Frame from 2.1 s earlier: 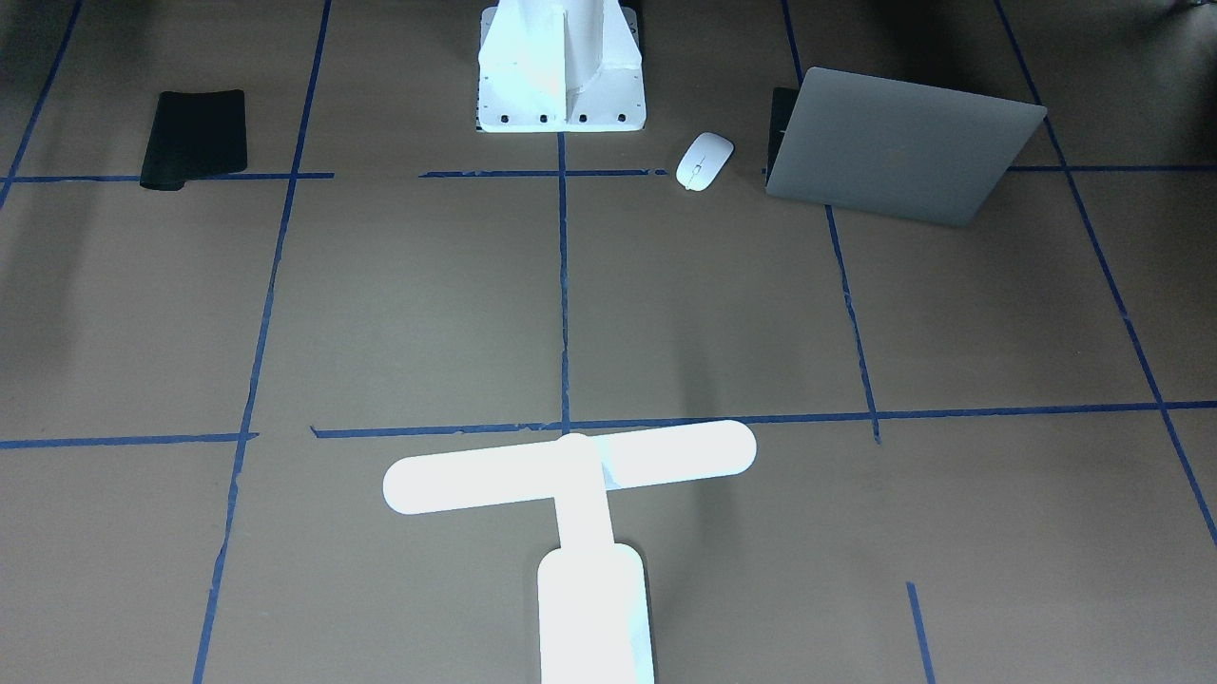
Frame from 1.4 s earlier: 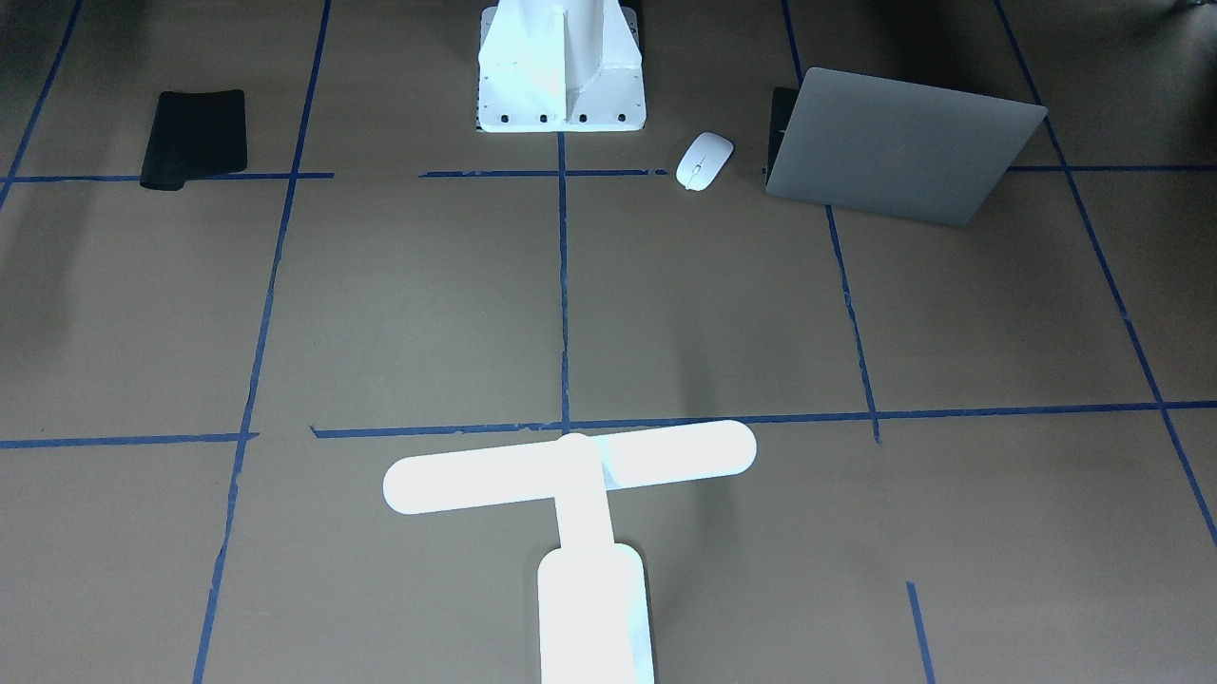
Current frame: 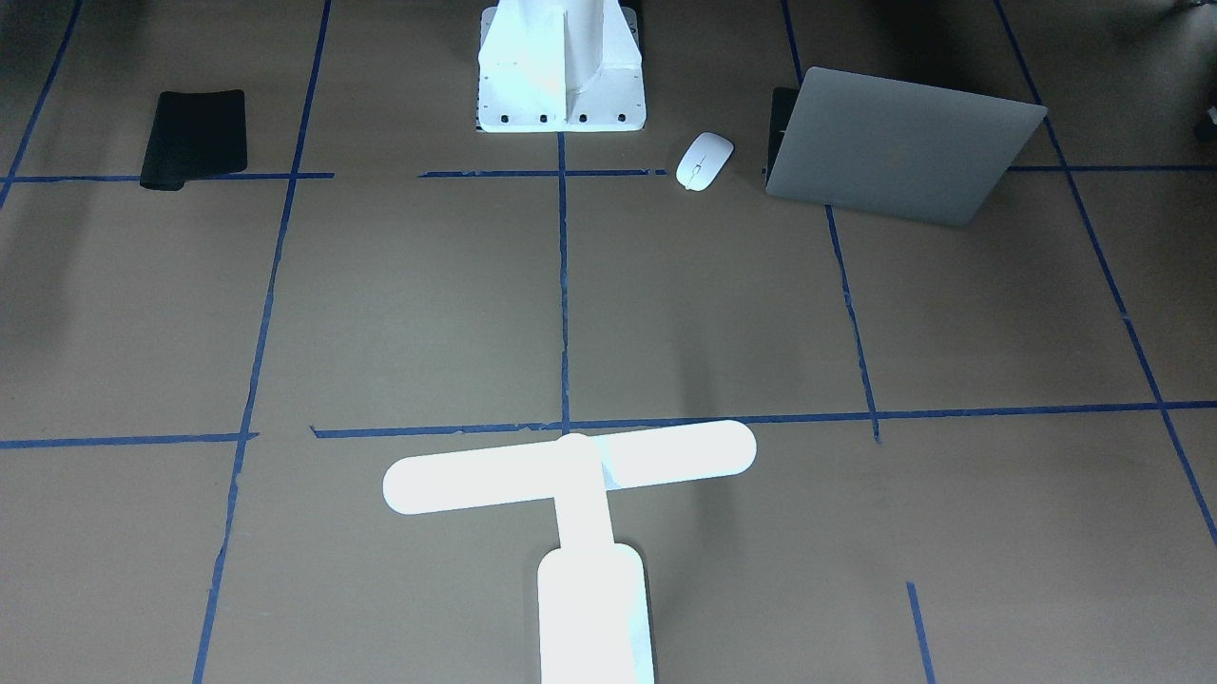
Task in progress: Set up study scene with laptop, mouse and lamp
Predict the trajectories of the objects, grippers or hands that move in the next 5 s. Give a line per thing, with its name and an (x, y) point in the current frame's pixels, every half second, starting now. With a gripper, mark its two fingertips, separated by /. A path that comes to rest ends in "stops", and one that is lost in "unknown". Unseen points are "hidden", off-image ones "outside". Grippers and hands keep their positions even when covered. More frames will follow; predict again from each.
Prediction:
grey laptop: (898, 144) (898, 144) (898, 144) (898, 144) (898, 144) (902, 148) (906, 151) (860, 213) (801, 290) (744, 363) (705, 366)
robot's left gripper: outside/(1203, 136) (1159, 91)/(1104, 108) (1053, 71)/(1023, 104) (980, 71)/(964, 117) (931, 66)/(919, 114) (907, 83)/(900, 109) (907, 107)/(907, 110) (913, 169)/(913, 171) (829, 269)/(829, 272) (742, 327)/(743, 331) (683, 342)/(685, 345)

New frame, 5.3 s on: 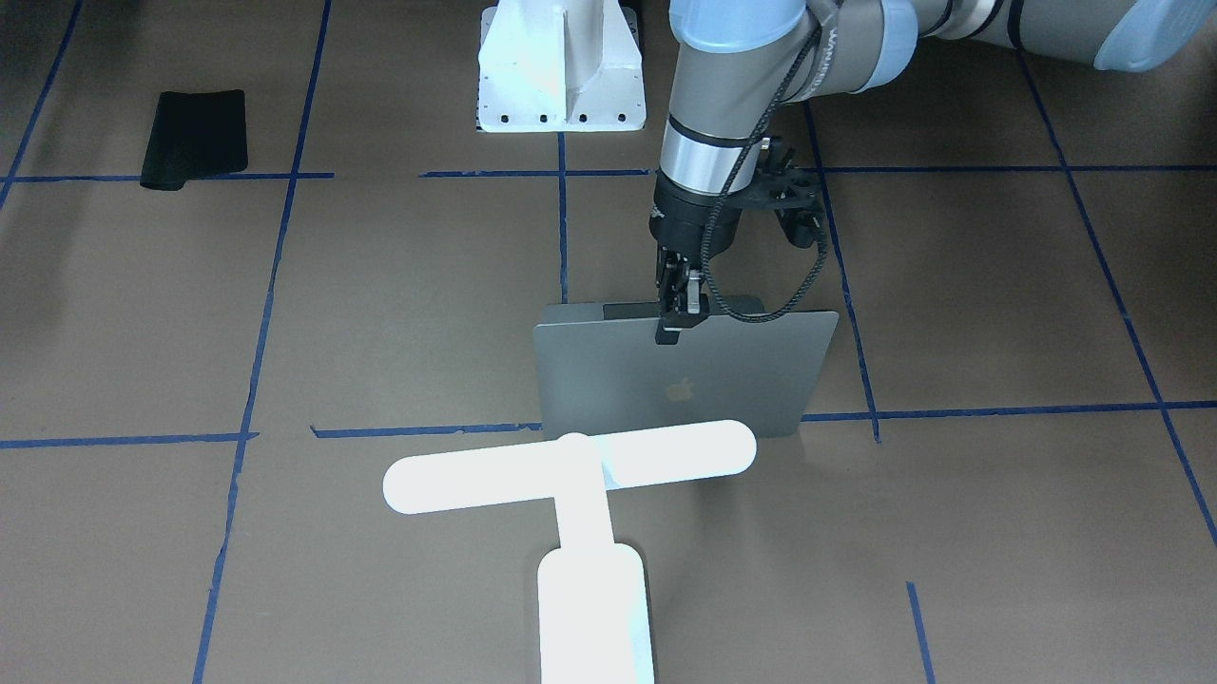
black mouse pad: (196, 137) (196, 137) (196, 137) (196, 137) (196, 137) (196, 137) (196, 137) (197, 137) (206, 137) (248, 165) (342, 237)
robot's left gripper: (657, 340)/(657, 344) (654, 349)/(654, 353) (675, 369)/(671, 418) (696, 321)/(686, 379) (758, 217)/(738, 259) (792, 166)/(757, 195) (773, 132)/(734, 157) (772, 128)/(732, 152) stops
robot's right gripper: outside outside outside outside outside (125, 189)/(66, 193) (172, 181)/(116, 177) (175, 169)/(124, 164) (167, 169)/(149, 167) (200, 174)/(199, 174) (300, 253)/(299, 253)

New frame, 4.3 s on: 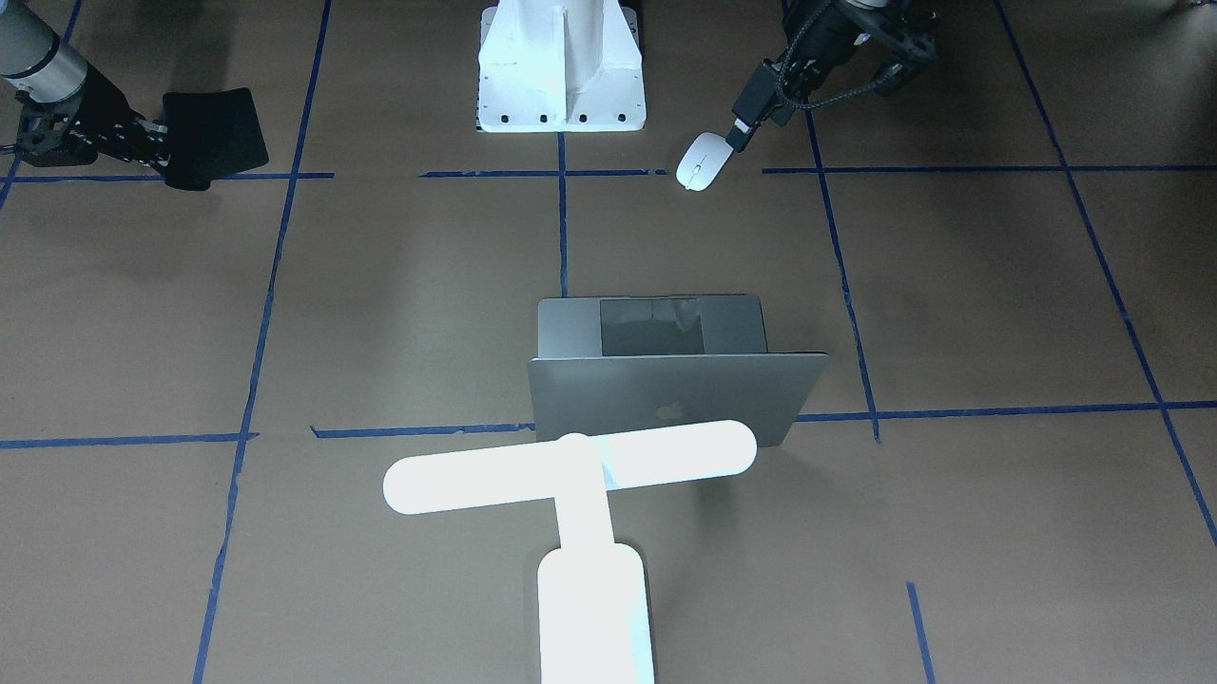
black mouse pad: (211, 137) (305, 209) (382, 278) (417, 339) (431, 368) stops
robot's left gripper: (774, 124)/(734, 148) (777, 124)/(738, 147) (778, 118)/(738, 140) (772, 113)/(723, 129) (795, 118)/(730, 114) (780, 123)/(717, 107) (753, 140)/(699, 114) (718, 166)/(668, 139) (720, 172)/(671, 145) (729, 168)/(681, 141) (729, 163)/(681, 137)
robot's right gripper: (175, 167)/(174, 167) (256, 207)/(255, 207) (348, 326)/(347, 326) (377, 391)/(376, 391) (378, 412)/(371, 410) (377, 405)/(338, 395) (290, 384)/(244, 371) (194, 361)/(147, 352) stops

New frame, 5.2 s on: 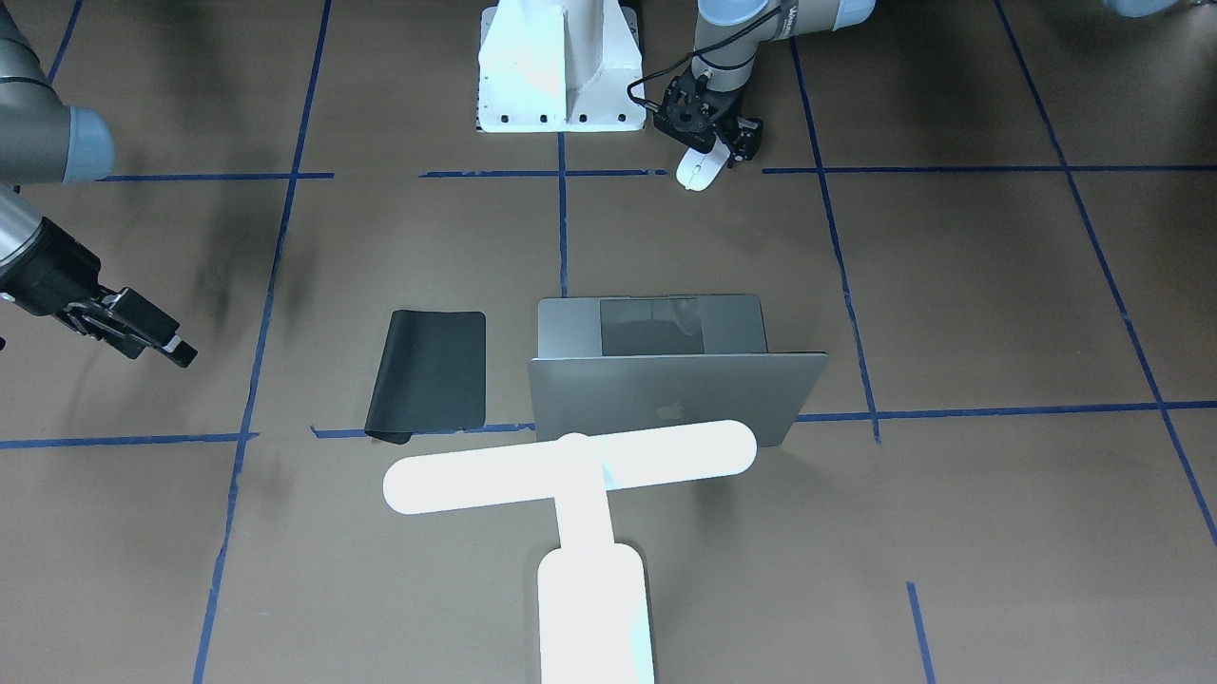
white computer mouse: (704, 161) (701, 159) (699, 157) (649, 179) (566, 217) (483, 256) (431, 289) (421, 312) (422, 328) (423, 345) (424, 355)
robot's left gripper: (729, 163)/(681, 137) (724, 169)/(680, 143) (715, 163)/(685, 144) (687, 147)/(654, 127) (602, 164)/(565, 147) (507, 241)/(465, 229) (444, 306)/(400, 297) (443, 333)/(400, 326) (447, 345)/(395, 339) (443, 352)/(370, 342) (531, 284)/(456, 274)
robot's right gripper: (191, 356)/(143, 348) (191, 355)/(143, 347) (190, 354)/(142, 347) (178, 349)/(132, 341) (150, 348)/(106, 338) (145, 345)/(102, 335) (146, 342)/(102, 332) (146, 340)/(103, 330) (146, 335)/(103, 326) (139, 327)/(96, 317) (71, 281)/(23, 278)

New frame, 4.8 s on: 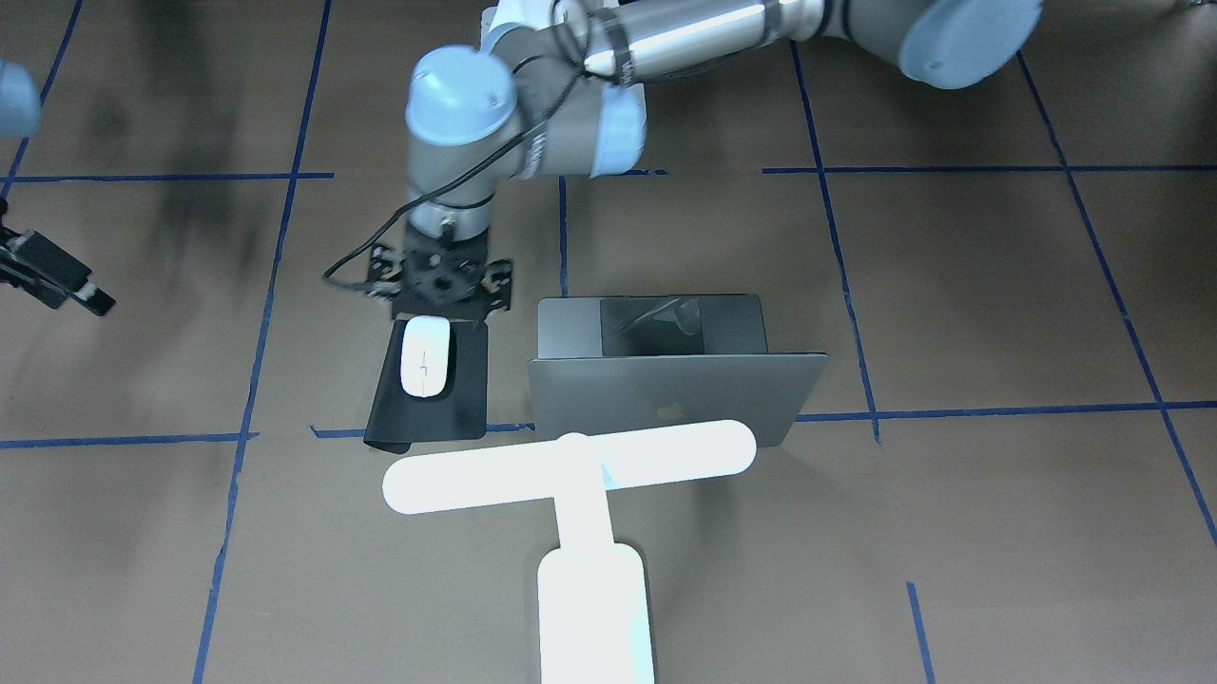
robot's left gripper: (477, 322)/(401, 314) (651, 212)/(578, 196) (856, 166)/(782, 144) (1093, 181)/(1014, 155) outside/(1209, 186) outside outside outside outside stops
robot's right gripper: (105, 302)/(60, 296) (2, 239)/outside outside outside outside outside outside outside outside outside outside

